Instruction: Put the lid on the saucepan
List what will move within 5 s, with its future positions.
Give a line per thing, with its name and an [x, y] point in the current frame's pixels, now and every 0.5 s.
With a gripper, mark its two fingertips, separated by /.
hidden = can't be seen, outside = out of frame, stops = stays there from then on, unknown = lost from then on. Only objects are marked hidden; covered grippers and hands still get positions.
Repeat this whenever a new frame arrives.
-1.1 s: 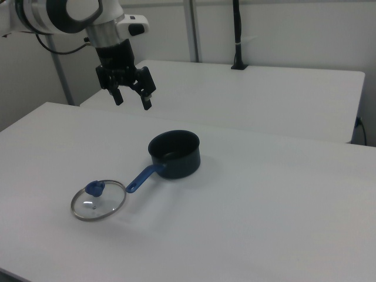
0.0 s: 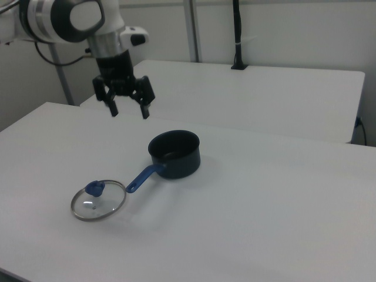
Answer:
glass lid with blue knob: [99, 200] [99, 200] [99, 200] [98, 199] [91, 192] [97, 176] [136, 137] [161, 120] [169, 130] [174, 137] [173, 140]
gripper: [146, 117]/[117, 115] [105, 148]/[78, 147] [106, 175]/[82, 172] [105, 187]/[82, 183] [103, 195]/[85, 192] [88, 173]/[73, 171] [125, 121]/[115, 118] [179, 122]/[170, 118] [179, 137]/[171, 133] [176, 141]/[168, 137] [179, 141]/[168, 135]

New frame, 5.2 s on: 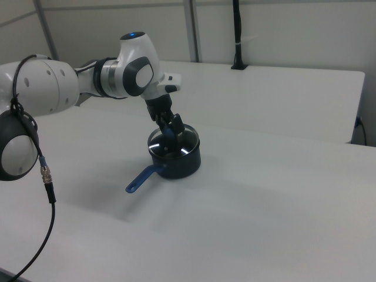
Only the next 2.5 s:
gripper: [180, 140]/[166, 133] [179, 131]/[163, 123] [157, 118]/[141, 112] [133, 120]/[114, 113] [139, 118]/[114, 115] [139, 118]/[114, 115]

